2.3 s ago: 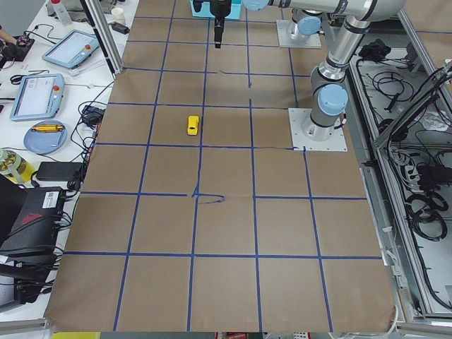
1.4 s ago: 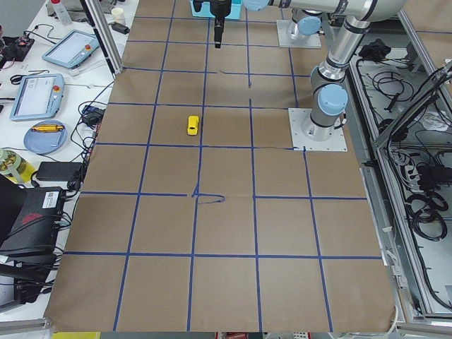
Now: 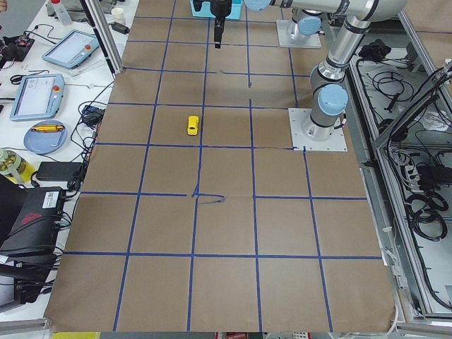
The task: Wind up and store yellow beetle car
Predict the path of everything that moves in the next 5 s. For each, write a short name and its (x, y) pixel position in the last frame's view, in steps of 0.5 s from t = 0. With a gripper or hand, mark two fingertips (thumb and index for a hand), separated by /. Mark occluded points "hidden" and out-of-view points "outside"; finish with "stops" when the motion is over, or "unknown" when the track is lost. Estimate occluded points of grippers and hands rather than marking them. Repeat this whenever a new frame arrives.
human hand: (4, 10)/(6, 6) (8, 15)/(12, 10) (11, 17)/(16, 12) (12, 17)/(17, 12) (12, 17)/(17, 11) (11, 16)/(16, 11) outside outside outside outside outside
robot's left gripper: (218, 49)/(220, 35) (218, 49)/(220, 35) (216, 51)/(219, 38) (201, 74)/(213, 63) (186, 99)/(205, 96) (180, 114)/(198, 116) (182, 121)/(199, 122) (183, 125)/(200, 126) stops

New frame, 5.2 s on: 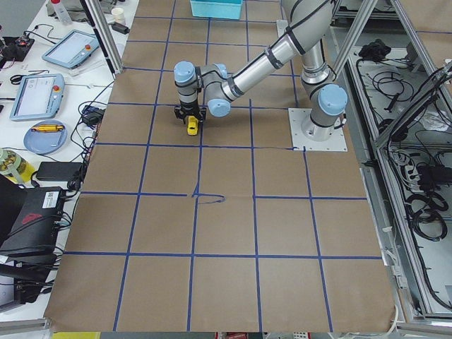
yellow beetle toy car: (193, 125) (192, 126) (192, 126) (192, 128) (191, 132) (191, 136) (191, 140) (191, 143) (192, 150) (193, 148) (193, 145)
human hand: outside outside (10, 39)/(20, 37) (15, 36)/(24, 33) (23, 31)/(31, 25) stops
robot's left gripper: (186, 123)/(200, 124) (188, 124)/(197, 124) (189, 124)/(197, 124) (189, 125)/(196, 126) (188, 131)/(196, 131) (188, 135)/(196, 135) (188, 139)/(196, 139) (188, 141)/(196, 142) (189, 147)/(197, 148) (190, 151)/(198, 151) (186, 150)/(201, 150)

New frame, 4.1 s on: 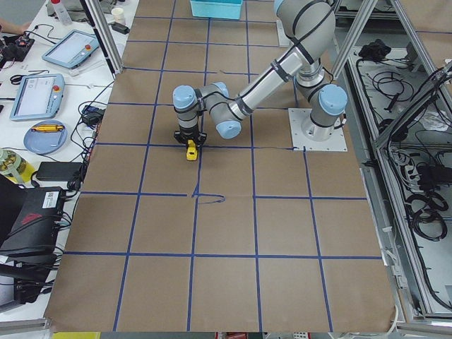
yellow beetle toy car: (192, 150) (193, 147) (193, 145) (199, 108) (205, 65) (208, 39) hidden (210, 22) stops
human hand: (25, 30)/(32, 22) (25, 30)/(31, 22) (25, 30)/(31, 23) outside outside outside outside outside (24, 32)/(28, 31) stops
robot's left gripper: (189, 148)/(197, 149) (190, 151)/(198, 151) (185, 149)/(202, 150) (184, 148)/(203, 149) (183, 144)/(203, 143) (185, 114)/(203, 108) (196, 81)/(207, 70) (214, 61)/(218, 48) (217, 51)/(219, 37) stops
robot's right gripper: outside outside outside outside outside outside outside outside (219, 2)/outside (221, 14)/(212, 7) (223, 16)/(211, 11)

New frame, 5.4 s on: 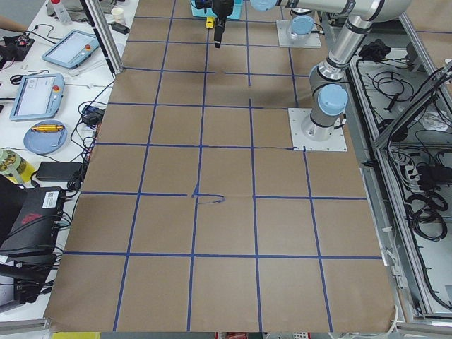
robot's right gripper: (220, 20)/(207, 16) (219, 23)/(207, 19) (220, 26)/(207, 23) (217, 26)/(208, 24) (211, 25)/(204, 24) (207, 14)/(200, 12) outside outside outside (221, 1)/(215, 1) (221, 2)/(215, 3)

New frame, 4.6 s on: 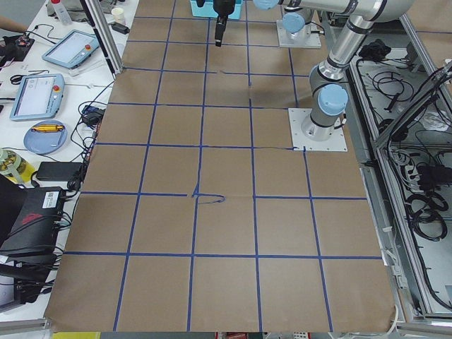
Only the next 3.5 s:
robot's right gripper: (222, 2)/(215, 2) (221, 3)/(214, 3) outside outside outside outside outside outside

